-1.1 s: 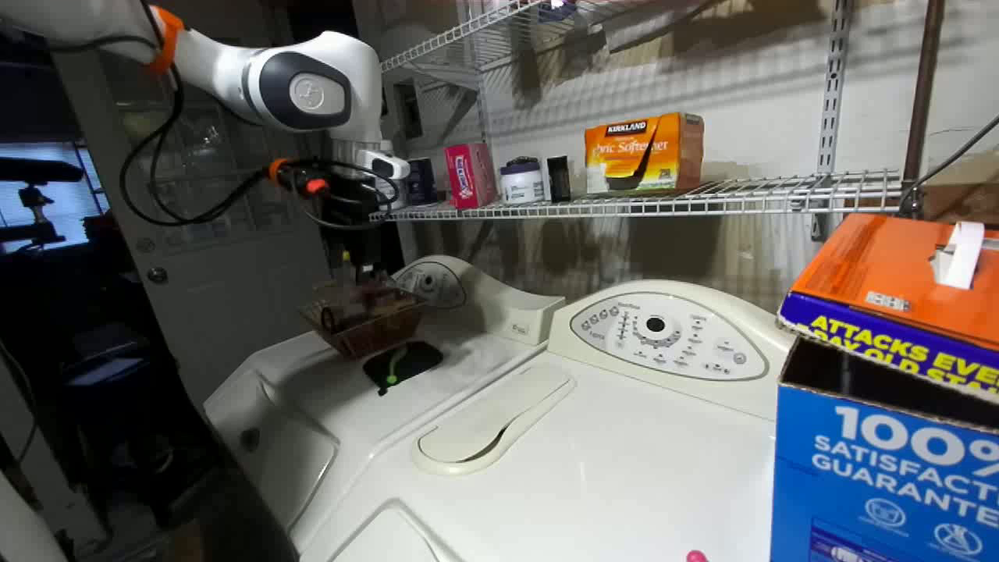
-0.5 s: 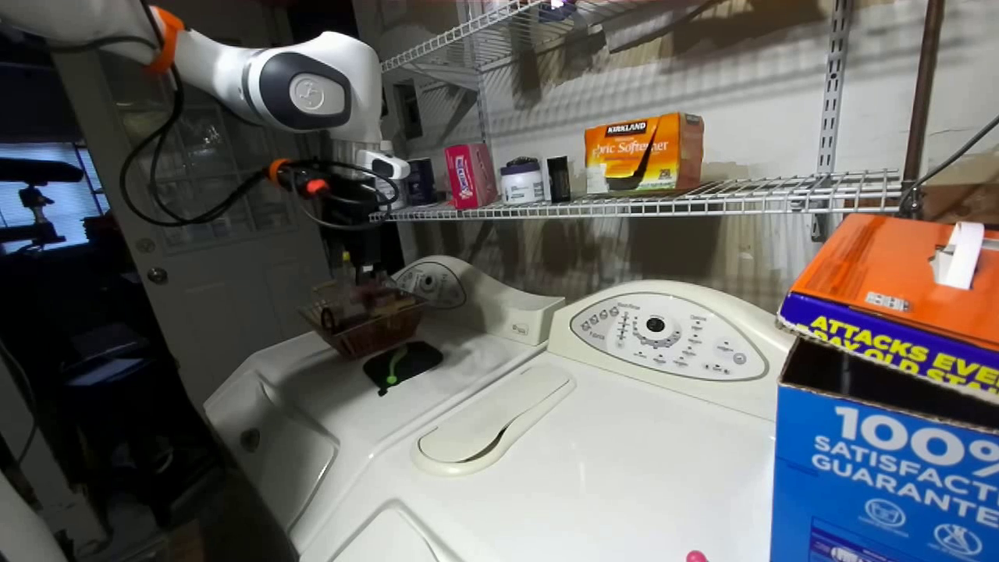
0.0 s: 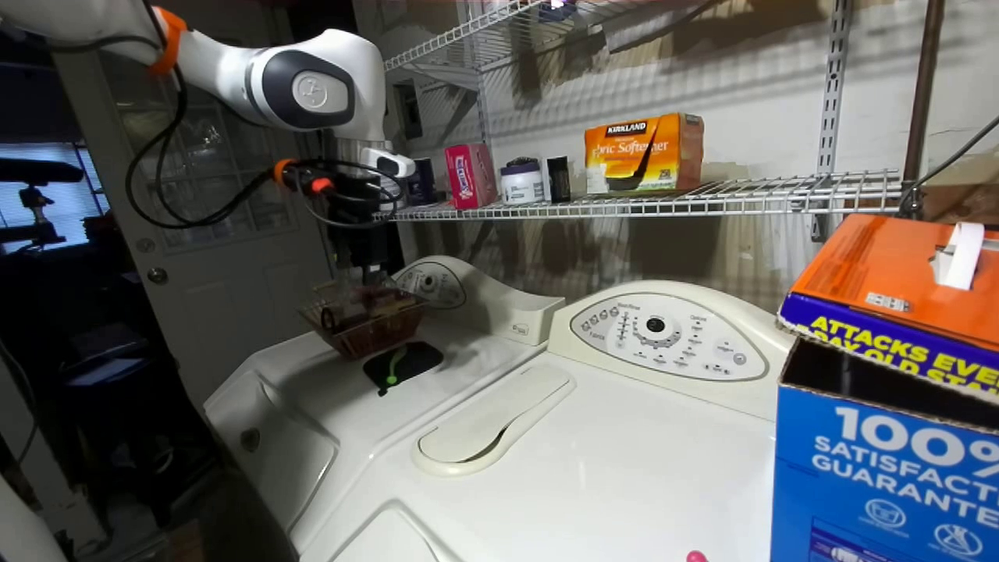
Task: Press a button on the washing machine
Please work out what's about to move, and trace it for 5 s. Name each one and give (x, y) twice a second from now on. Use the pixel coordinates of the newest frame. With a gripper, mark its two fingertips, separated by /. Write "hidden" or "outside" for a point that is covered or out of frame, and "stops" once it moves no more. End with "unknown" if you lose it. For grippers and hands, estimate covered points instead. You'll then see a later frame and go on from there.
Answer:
gripper: (371, 283)/(347, 268) (431, 311)/(403, 298) (515, 351)/(493, 344) (571, 340)/(571, 340) (580, 338)/(579, 338) (586, 339)/(585, 339) (635, 344)/(634, 344) (664, 344)/(664, 344) (687, 347)/(686, 347) (702, 351)/(702, 351) (721, 358)/(720, 358)

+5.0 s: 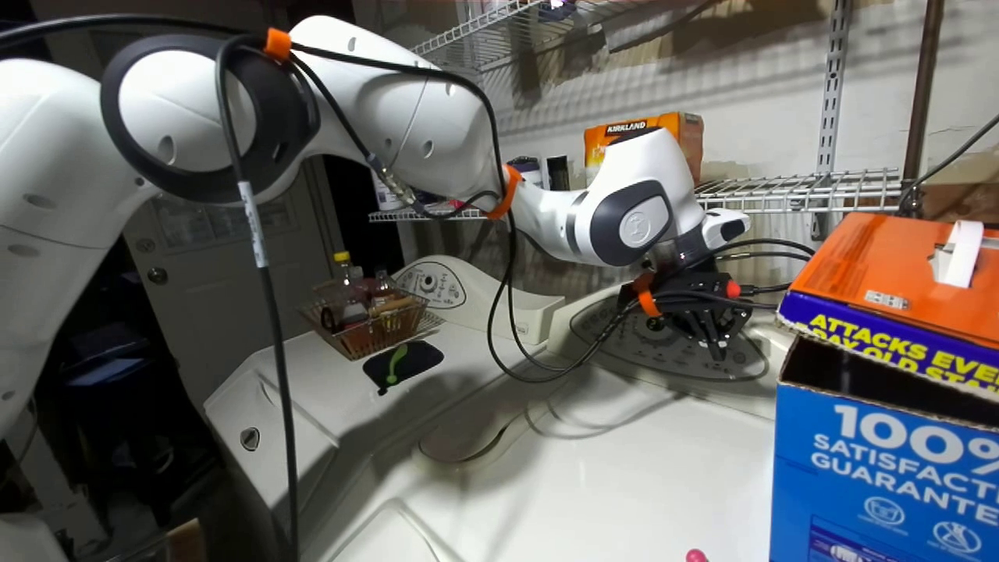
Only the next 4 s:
gripper: (721, 358)/(720, 358) (736, 363)/(735, 363) (743, 363)/(742, 363) (744, 363)/(743, 363) (743, 364)/(742, 364) (729, 361)/(728, 361) (698, 357)/(696, 358) (666, 300)/(639, 302) (633, 271)/(584, 270)

